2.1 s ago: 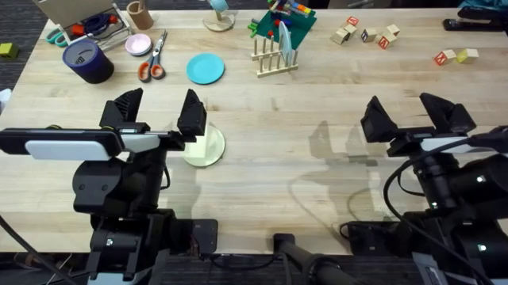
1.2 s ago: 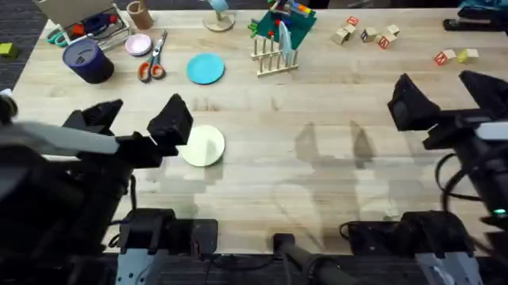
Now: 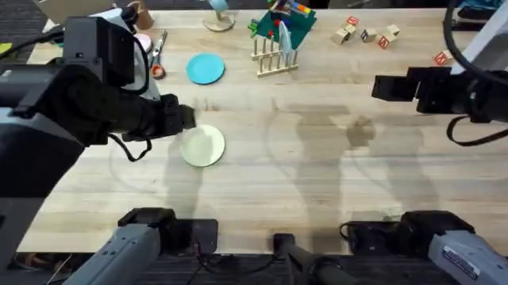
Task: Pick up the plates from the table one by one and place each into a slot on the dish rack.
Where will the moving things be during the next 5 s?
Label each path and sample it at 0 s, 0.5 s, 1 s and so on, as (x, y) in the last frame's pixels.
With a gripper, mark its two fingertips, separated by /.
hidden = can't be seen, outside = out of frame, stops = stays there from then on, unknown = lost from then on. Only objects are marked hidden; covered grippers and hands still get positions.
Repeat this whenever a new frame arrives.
robot's left gripper: (176, 125)/(185, 123) (180, 114)/(180, 114) (188, 119)/(188, 119) (180, 116)/(180, 116) (195, 125)/(195, 125) (192, 131)/(192, 131) (193, 129)/(193, 129) (191, 129)/(191, 129) (190, 128)/(190, 128) stops
robot's right gripper: (381, 87)/(426, 89) (381, 87)/(426, 89) (381, 86)/(426, 88) (381, 86)/(426, 88) (377, 89)/(420, 91) (375, 86)/(418, 88) (375, 85)/(418, 87) (375, 85)/(418, 87) (376, 85)/(418, 87) (376, 85)/(418, 86) (367, 88)/(406, 93)

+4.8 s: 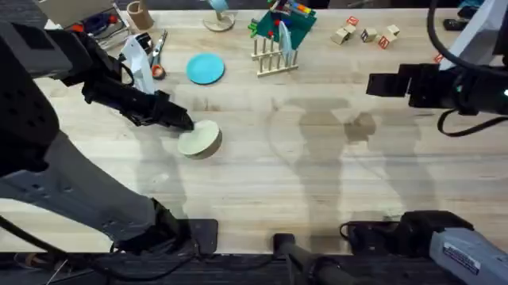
pale green plate: (198, 138) (198, 138) (198, 138) (198, 138) (198, 138) (198, 138) (197, 137) (196, 135) (200, 131) (243, 108) (269, 77)
robot's left gripper: (190, 124)/(190, 124) (190, 124)/(190, 124) (190, 124)/(190, 124) (190, 124)/(190, 124) (190, 124)/(190, 124) (190, 124)/(190, 124) (190, 124)/(190, 124) (190, 122)/(190, 122) (178, 116)/(178, 116) (159, 83)/(159, 83) (157, 63)/(157, 63)
robot's right gripper: (375, 85)/(418, 88) (351, 85)/(382, 98) (304, 82)/(333, 98) (250, 93)/(279, 105) (221, 109)/(249, 124) (198, 125)/(223, 140) (199, 133)/(211, 140) (206, 137)/(206, 137) (213, 131)/(213, 131) (255, 109)/(255, 109) (283, 73)/(283, 73)

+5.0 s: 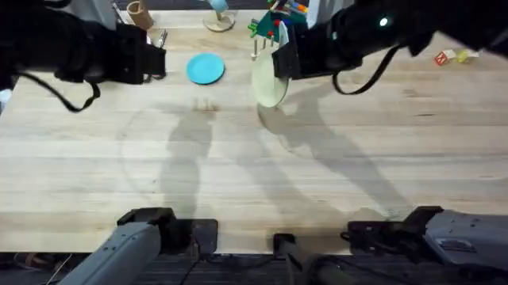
pale green plate: (269, 77) (285, 42) (300, 8) (296, 2) (292, 6) (287, 17) (281, 24) (281, 30) (282, 34) (282, 39) (282, 41)
robot's left gripper: (157, 63)/(157, 63) (139, 68)/(191, 73) stops
robot's right gripper: (283, 73)/(283, 73) (315, 36)/(315, 36) outside outside outside (297, 3)/(297, 3) (288, 16)/(288, 16) (287, 22)/(287, 22) (287, 22)/(287, 22) (288, 25)/(288, 25) (286, 36)/(286, 36)

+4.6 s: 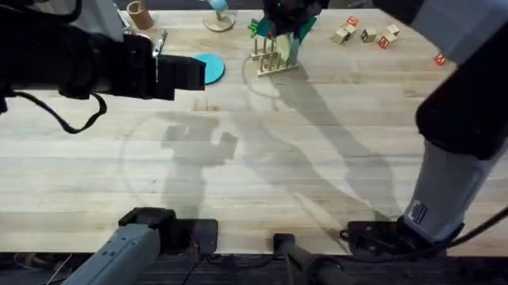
robot's left gripper: (141, 71)/(192, 76) (141, 71)/(192, 76) (141, 71)/(192, 76) (141, 71)/(192, 76) (141, 71)/(192, 76) (160, 71)/(171, 72) (168, 38)/(168, 38) (178, 39)/(178, 39) (192, 60)/(192, 60) (195, 67)/(195, 67) (195, 68)/(195, 68)
robot's right gripper: (287, 29)/(287, 29) (284, 37)/(287, 35) (282, 38)/(291, 34) (281, 10)/outside (275, 14)/outside (278, 10)/outside stops

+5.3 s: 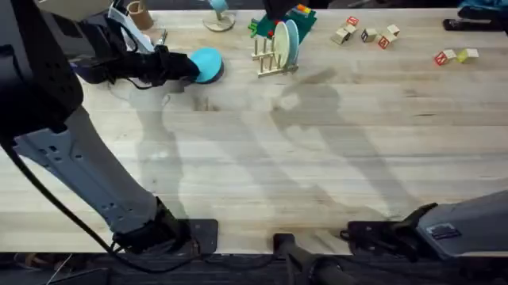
robot's right gripper: (280, 13)/outside (279, 14)/outside (266, 20)/(313, 5) (266, 20)/(312, 6) (265, 20)/(312, 5) (251, 10)/outside (224, 20)/(264, 10) (208, 33)/(243, 28) (205, 52)/(236, 50) (200, 47)/(231, 48) (202, 57)/(225, 59)

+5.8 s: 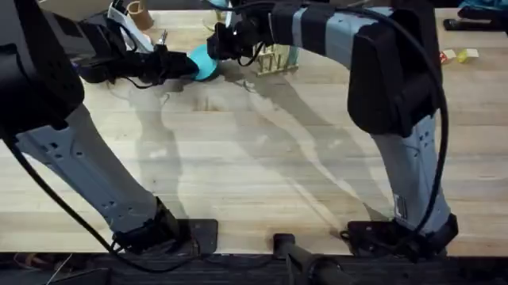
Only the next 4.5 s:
turquoise plate: (202, 62) (203, 50) (209, 39) (246, 35) (279, 39) (291, 30) hidden (298, 1) (292, 7) (284, 17)
robot's left gripper: (196, 67)/(196, 67) (195, 70)/(195, 70) (178, 57)/(178, 57) (176, 46)/(176, 46) (162, 59)/(162, 59) (131, 56)/(187, 62) stops
robot's right gripper: (215, 55)/(215, 55) (217, 59)/(217, 59) (218, 24)/(218, 24) (258, 18)/(258, 18) (295, 26)/(295, 26) (302, 17)/(302, 17) outside outside outside outside

